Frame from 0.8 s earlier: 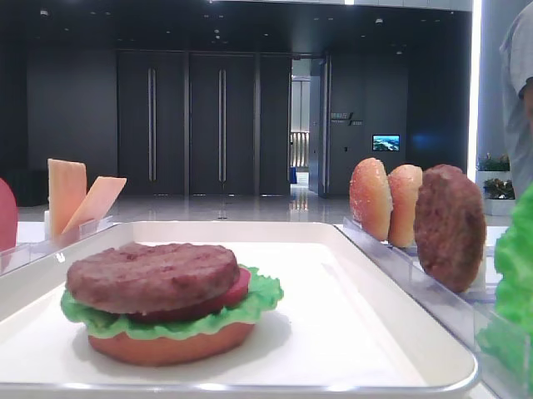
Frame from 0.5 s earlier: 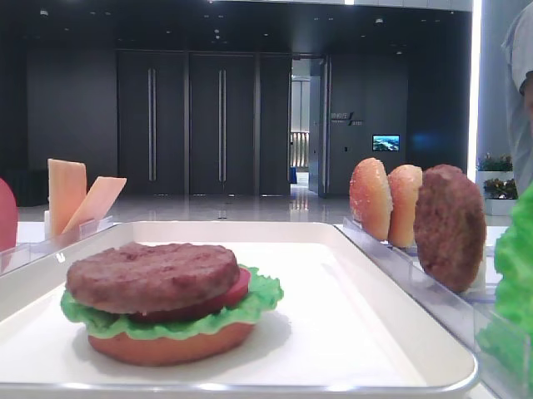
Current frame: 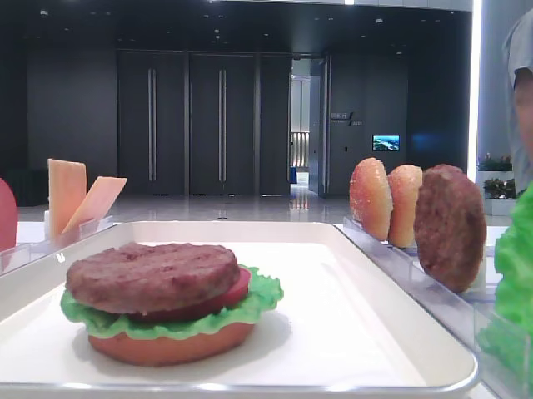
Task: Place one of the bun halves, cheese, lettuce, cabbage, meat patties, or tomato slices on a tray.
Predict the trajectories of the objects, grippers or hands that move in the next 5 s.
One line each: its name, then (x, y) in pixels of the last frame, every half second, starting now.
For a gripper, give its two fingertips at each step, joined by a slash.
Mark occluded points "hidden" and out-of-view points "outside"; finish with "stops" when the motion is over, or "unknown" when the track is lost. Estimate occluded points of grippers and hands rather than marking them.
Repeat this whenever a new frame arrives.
orange cheese slice: (90, 209) (90, 209) (90, 209) (90, 209) (90, 209) (90, 209) (90, 209) (90, 209) (89, 210) (114, 174) (148, 127)
robot's left gripper: outside outside outside outside/(8, 138) (5, 136)/(68, 140) (84, 134)/(147, 137) (81, 151)/(143, 157) (83, 192)/(144, 200) (93, 211)/(135, 218) (107, 210)/(111, 211) (152, 119)/(156, 119)

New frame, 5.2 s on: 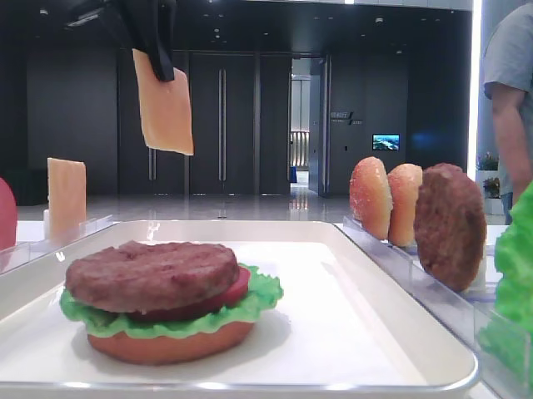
orange cheese slice: (164, 105) (168, 82) (183, 105) (165, 156) (164, 193) (155, 207) (140, 243) (131, 258) stops
robot's left gripper: (162, 102)/(165, 101) (164, 71)/(168, 68) (174, 124)/(179, 118) (161, 169)/(165, 164) (164, 218)/(169, 213) (152, 223)/(156, 219) (102, 260)/(125, 240) (45, 208)/(114, 163) outside/(20, 78) outside outside

